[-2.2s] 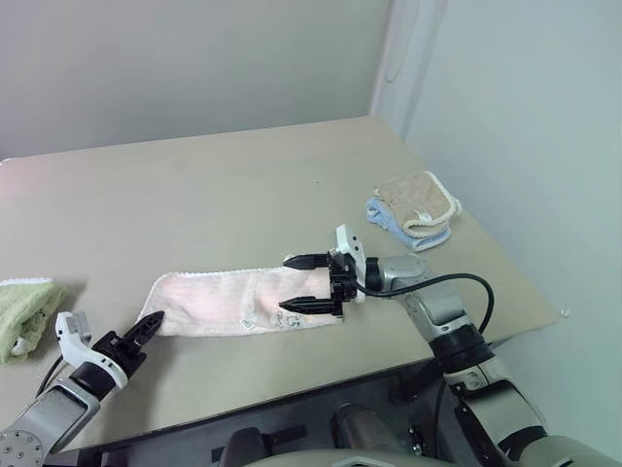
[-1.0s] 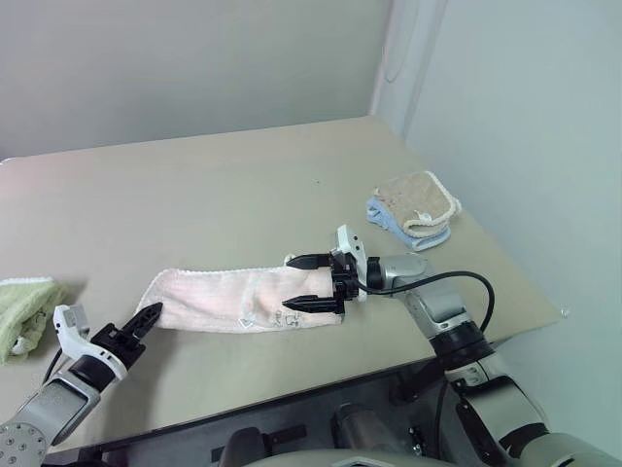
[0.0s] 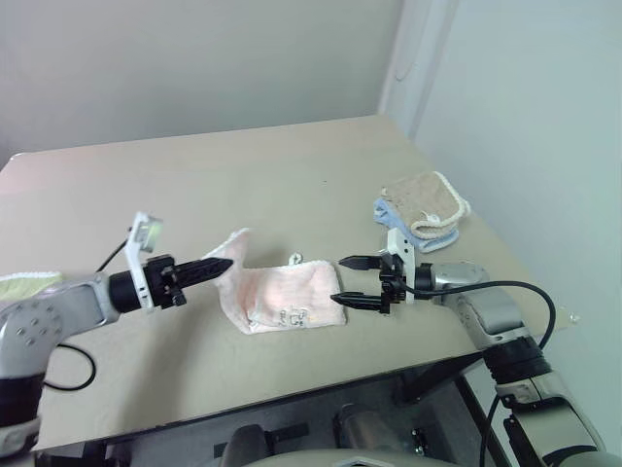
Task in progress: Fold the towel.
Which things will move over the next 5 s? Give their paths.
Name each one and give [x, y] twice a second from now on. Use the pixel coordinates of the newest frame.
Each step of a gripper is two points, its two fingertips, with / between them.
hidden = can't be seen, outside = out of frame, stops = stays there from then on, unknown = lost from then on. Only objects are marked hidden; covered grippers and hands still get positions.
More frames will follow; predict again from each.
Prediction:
pink towel: [273, 290] [298, 291] [302, 295] stops
left gripper: [233, 261]/[231, 265] [299, 279]/[296, 283] [328, 299]/[326, 302] [332, 312]/[324, 299] [317, 275]/[309, 253] [327, 296]/[321, 271] [328, 304]/[322, 276] [325, 305]/[319, 279] [321, 309]/[313, 277] [290, 267]/[279, 240] [267, 270]/[254, 257]
right gripper: [329, 297]/[338, 262] [348, 301]/[363, 269] [353, 302]/[367, 270] [353, 303]/[368, 271] [351, 294]/[367, 261] [329, 276]/[343, 242] [312, 301]/[323, 268] [308, 320]/[318, 282] [307, 319]/[317, 283] [316, 287]/[326, 252] [322, 277]/[334, 247]

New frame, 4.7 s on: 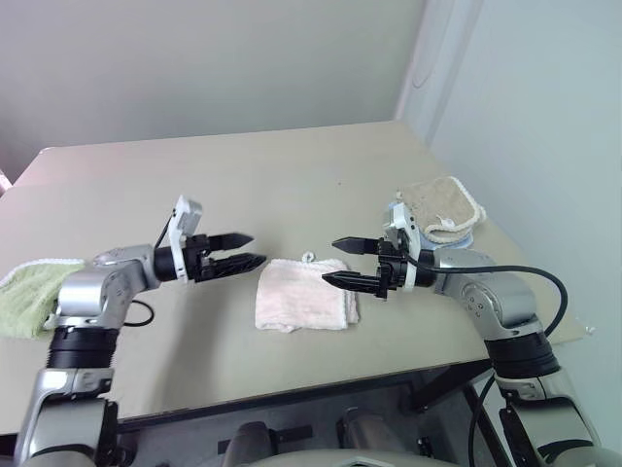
pink towel: [306, 295] [307, 295] [308, 295] [312, 294] [319, 294] [323, 293] [325, 290] [315, 283] [280, 266] [237, 236] [126, 190]
left gripper: [267, 258]/[255, 238] [266, 278]/[254, 269] [265, 299]/[253, 299] [281, 301]/[270, 309] [307, 296]/[295, 307] [314, 298]/[305, 306] [312, 300]/[308, 303] [302, 288]/[298, 292] [267, 264]/[264, 268] [227, 230]/[224, 235] [124, 181]/[121, 187]
right gripper: [321, 276]/[331, 243] [324, 277]/[336, 249] [326, 278]/[340, 255] [330, 279]/[345, 259] [330, 276]/[347, 257] [330, 274]/[349, 256] [331, 274]/[349, 257] [345, 250]/[360, 237] [346, 264]/[359, 244] [340, 270]/[351, 248] [328, 278]/[339, 256]

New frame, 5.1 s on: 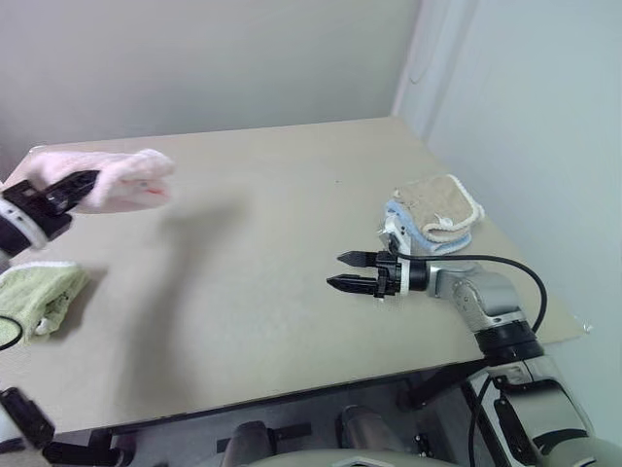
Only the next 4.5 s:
pink towel: [100, 180] [52, 215] [4, 249] [6, 274] [17, 283] [6, 232] [6, 250] [15, 294] stops
left gripper: [100, 170]/[97, 177] outside outside outside [15, 294]/[14, 301] outside outside [10, 306]/[9, 319] outside [55, 342]/[45, 360]
right gripper: [326, 280]/[336, 258] [317, 284]/[327, 260] [309, 288]/[317, 263] [317, 290]/[327, 266] [323, 289]/[334, 265] [324, 292]/[335, 267] [327, 295]/[339, 270] [329, 297]/[342, 271] [329, 297]/[341, 271] [323, 292]/[333, 267]

